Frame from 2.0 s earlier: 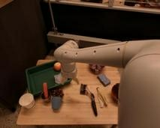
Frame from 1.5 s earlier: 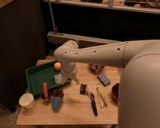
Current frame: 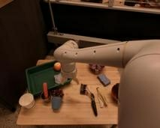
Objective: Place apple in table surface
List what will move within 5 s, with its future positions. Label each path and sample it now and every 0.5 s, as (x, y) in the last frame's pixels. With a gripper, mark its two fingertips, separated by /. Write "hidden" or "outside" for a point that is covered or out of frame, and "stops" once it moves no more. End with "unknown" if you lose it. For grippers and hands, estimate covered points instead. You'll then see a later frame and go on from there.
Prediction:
robot's right gripper: (63, 82)/(78, 82) (63, 82)/(78, 82) (61, 76)/(76, 75) (58, 68)/(72, 65) (54, 63)/(67, 60) (50, 63)/(63, 59) (50, 65)/(62, 61) (50, 66)/(62, 62) (50, 68)/(61, 63) (49, 69)/(59, 63) (49, 70)/(59, 65)

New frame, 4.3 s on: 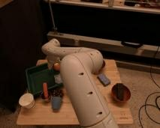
red-yellow apple: (58, 67) hidden hidden (54, 68) (54, 68) (54, 68) (54, 68) (54, 68) (54, 68) (54, 68) (53, 68)
robot's right gripper: (49, 68)/(59, 63) (48, 70)/(59, 64) (50, 69)/(58, 65) (53, 67)/(55, 66) stops

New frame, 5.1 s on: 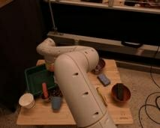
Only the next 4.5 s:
red-yellow apple: (52, 68) (52, 66) (57, 67) (62, 68) (68, 74) (74, 79) (78, 82) (79, 82) (79, 82) (78, 82)
robot's right gripper: (53, 66)/(53, 66) (52, 64)/(53, 63) (57, 65)/(58, 64) (61, 65)/(62, 64) (68, 70)/(69, 70) (74, 77)/(75, 76) (80, 81)/(81, 80) (76, 81)/(86, 81) (73, 80)/(89, 79) (73, 79)/(89, 78)

